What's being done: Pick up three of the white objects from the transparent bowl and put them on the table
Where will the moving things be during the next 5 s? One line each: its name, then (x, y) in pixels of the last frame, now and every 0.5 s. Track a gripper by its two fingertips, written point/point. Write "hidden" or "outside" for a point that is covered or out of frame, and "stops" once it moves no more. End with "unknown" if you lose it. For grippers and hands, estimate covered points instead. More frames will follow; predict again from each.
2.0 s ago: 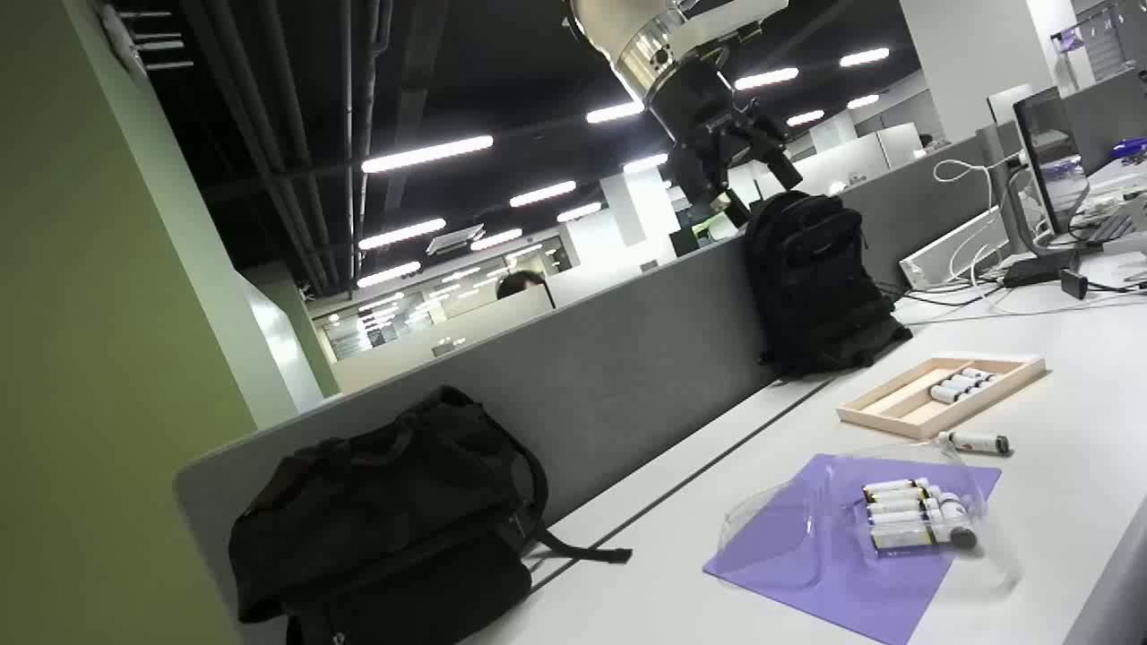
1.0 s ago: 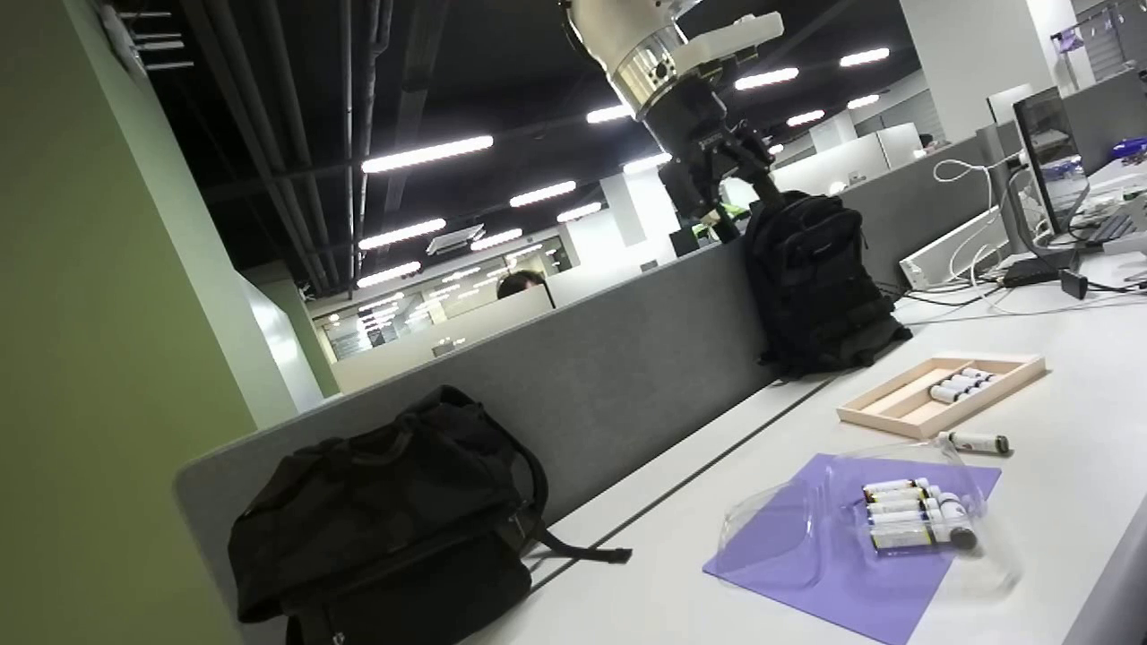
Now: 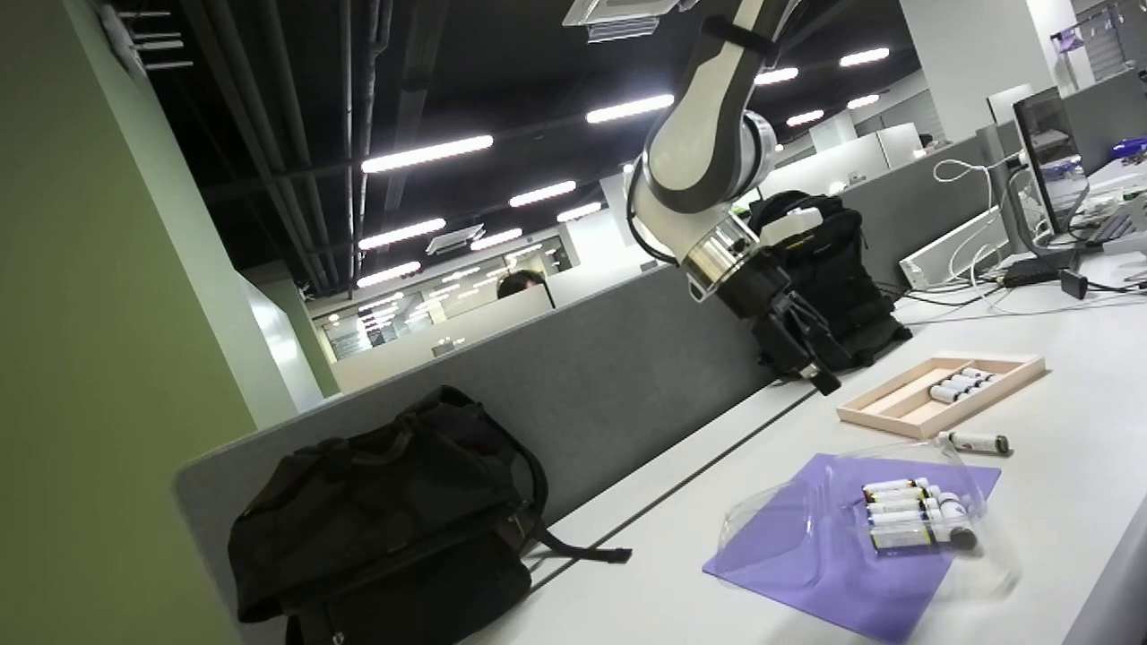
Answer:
white bottle with yellow label: (918, 534) (918, 534) (918, 534) (918, 534) (919, 534) (927, 537) (936, 540) (941, 541) (941, 542) (941, 546) (942, 553)
gripper: (840, 364)/(832, 389) (839, 367)/(831, 392) (836, 428)/(841, 457) (871, 482)/(881, 509) (888, 501)/(900, 528) (892, 497)/(906, 533) (913, 487)/(931, 534) (881, 479)/(902, 525) (867, 485)/(886, 530) (875, 492)/(890, 538) (889, 511)/(895, 539)

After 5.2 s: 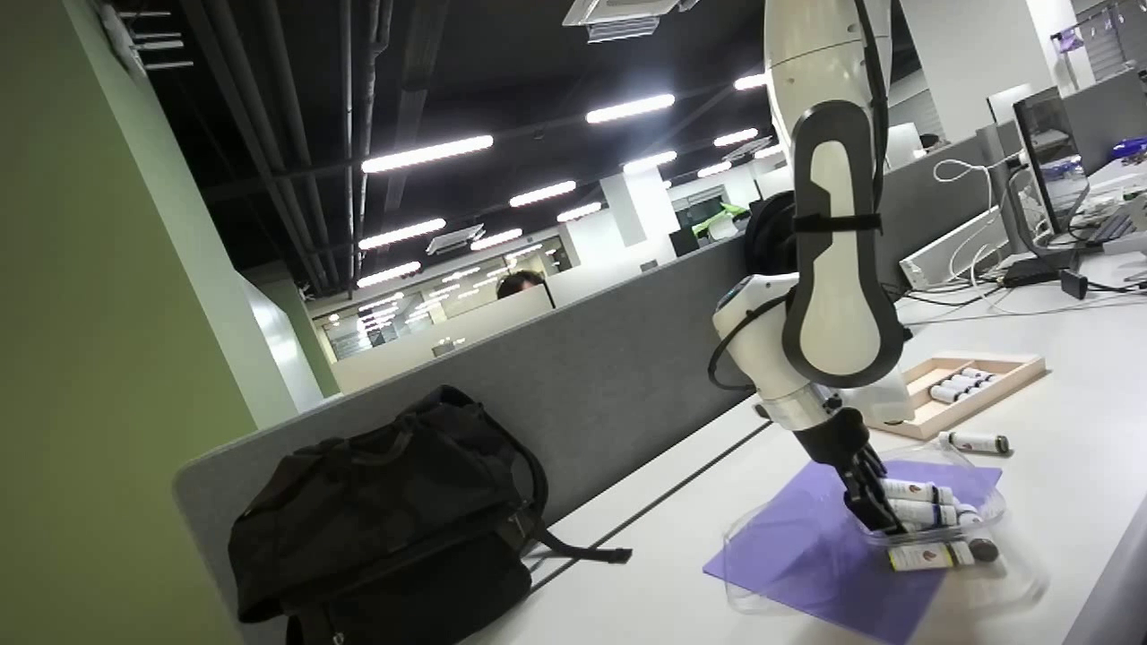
white bottle with white cap: (925, 512) (932, 511) (931, 513) (930, 514) (930, 514) (929, 512) (926, 509) (924, 505) (923, 503) (925, 493) (901, 454)
white bottle with pale label: (916, 527) (921, 508) (917, 524) (914, 534) (914, 534) (914, 533) (913, 530) (912, 528) (912, 527) (909, 517) (885, 474)
gripper: (893, 515)/(897, 538) (891, 492)/(893, 513) (872, 432)/(868, 447) (889, 452)/(882, 474) (905, 479)/(899, 513) (915, 491)/(918, 530) (904, 492)/(915, 538) (898, 501)/(908, 541) (899, 510)/(907, 541) (902, 500)/(905, 530) (881, 460)/(877, 486)

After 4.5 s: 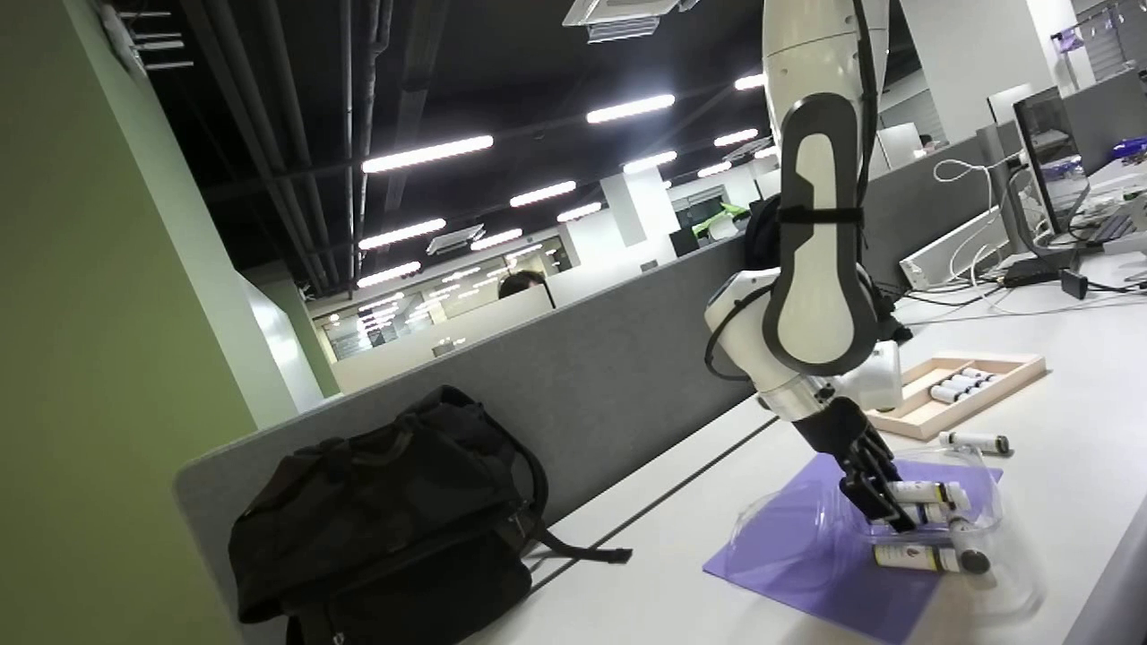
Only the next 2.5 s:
white bottle with white cap: (925, 493) (900, 451) (901, 419) (917, 397) (930, 419) (939, 435)
white bottle with pale label: (909, 516) (884, 471) (885, 437) (900, 414) (915, 435) (925, 451)
gripper: (901, 498)/(903, 528) (880, 457)/(876, 483) (884, 425)/(876, 448) (903, 400)/(892, 421) (918, 421)/(907, 442) (933, 443)/(920, 465)

